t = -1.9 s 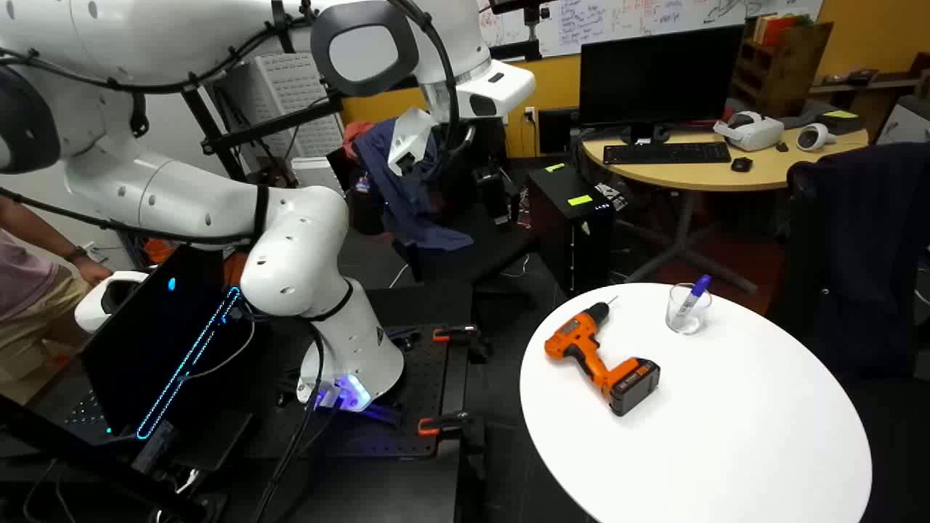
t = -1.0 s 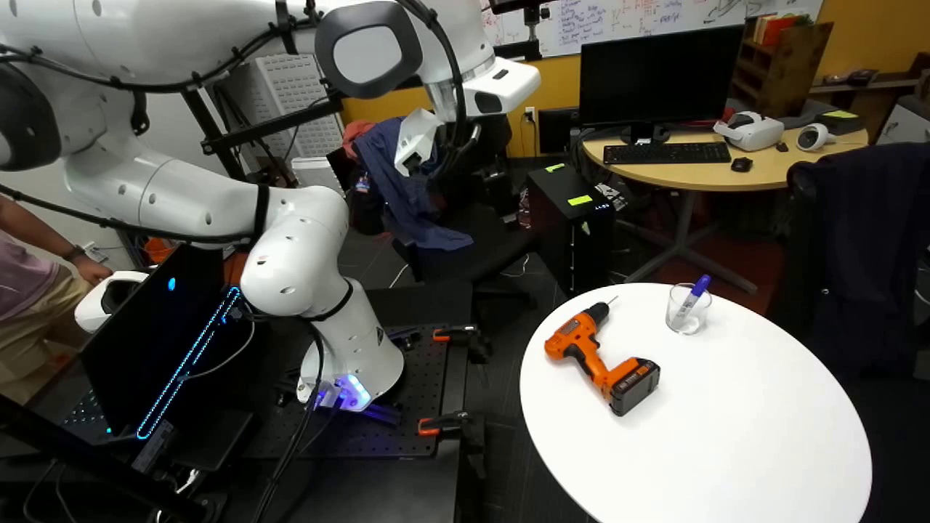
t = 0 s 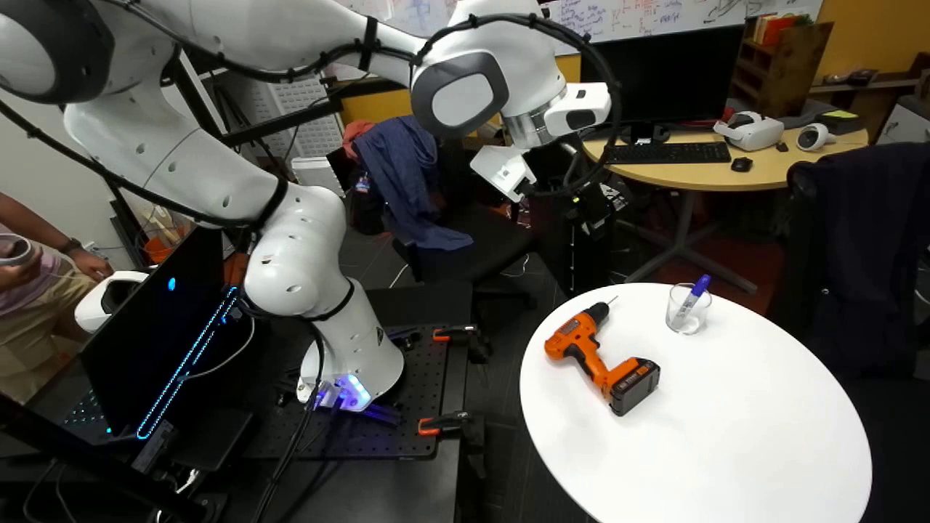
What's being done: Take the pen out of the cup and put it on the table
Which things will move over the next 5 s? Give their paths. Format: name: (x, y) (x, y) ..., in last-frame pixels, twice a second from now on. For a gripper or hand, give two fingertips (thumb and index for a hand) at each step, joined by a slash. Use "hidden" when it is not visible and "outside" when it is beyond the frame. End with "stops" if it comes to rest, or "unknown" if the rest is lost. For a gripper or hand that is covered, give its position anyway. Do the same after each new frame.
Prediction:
human hand on the right: (110, 269)/(109, 280) (109, 263)/(110, 275) (108, 262)/(108, 275) (110, 269)/(109, 281) (110, 271)/(108, 283) (110, 272)/(108, 285) (110, 272)/(107, 285) (105, 273)/(99, 288) (93, 277)/(85, 293) (86, 282)/(78, 298) (84, 282)/(77, 298)
human hand on the left: (19, 250)/(38, 261) (52, 254)/(73, 266) (71, 257)/(90, 269) outside outside outside outside outside outside outside outside
gripper: (599, 233)/(567, 213) (630, 242)/(593, 222) (659, 260)/(620, 240) (670, 267)/(630, 247) (685, 269)/(642, 250) (706, 268)/(661, 253) (723, 264)/(676, 250) (730, 269)/(684, 256) (738, 275)/(692, 260) (723, 280)/(680, 265) (717, 288)/(675, 271)

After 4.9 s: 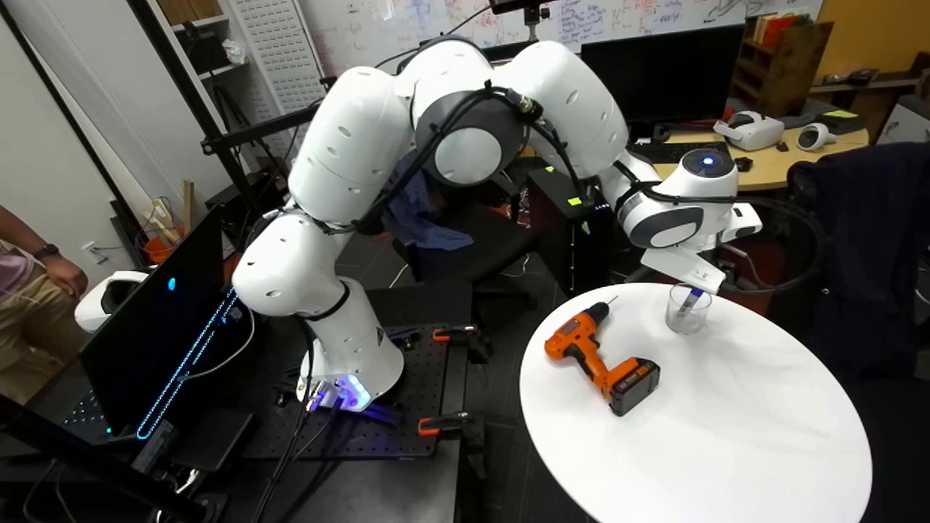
grey marker pen with blue cap: (693, 296) (693, 296) (693, 296) (693, 296) (691, 296) (689, 296) (689, 296) (686, 291) (681, 284) (690, 279) (714, 280)
gripper: (717, 287)/(675, 271) (715, 288)/(675, 273) (717, 286)/(677, 270) (712, 284)/(687, 274) (707, 280)/(695, 275) (706, 279)/(696, 276) (707, 280)/(697, 276) (703, 272)/(693, 269) (699, 260)/(689, 257) (704, 249)/(694, 247) (730, 245)/(719, 243)

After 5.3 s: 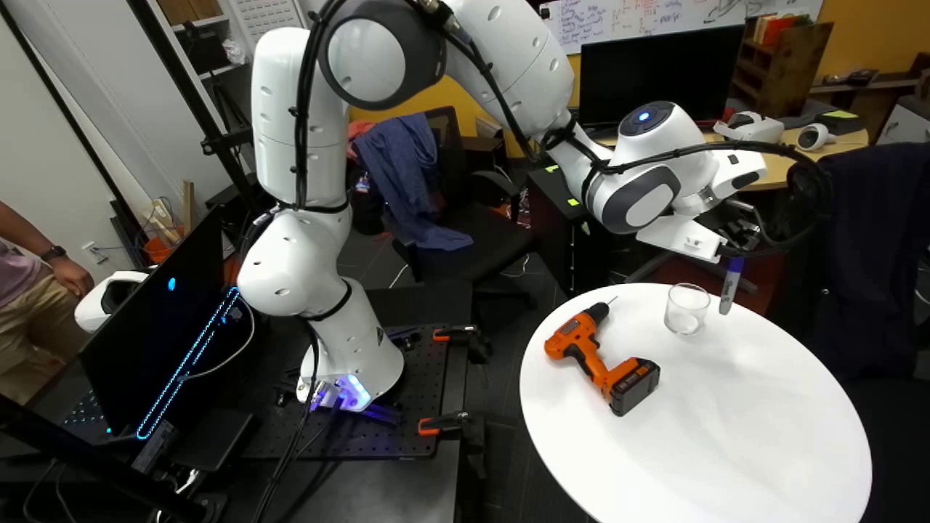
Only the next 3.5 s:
grey marker pen with blue cap: (731, 283) (736, 311) (731, 344) (723, 375) (719, 386) (729, 393) (754, 421) (754, 421)
gripper: (749, 250)/(737, 248) (765, 279)/(753, 274) (759, 314)/(747, 308) (757, 362)/(747, 353) (746, 377)/(737, 367) (752, 379)/(737, 360) (769, 388)/(737, 346) (770, 387)/(737, 344)

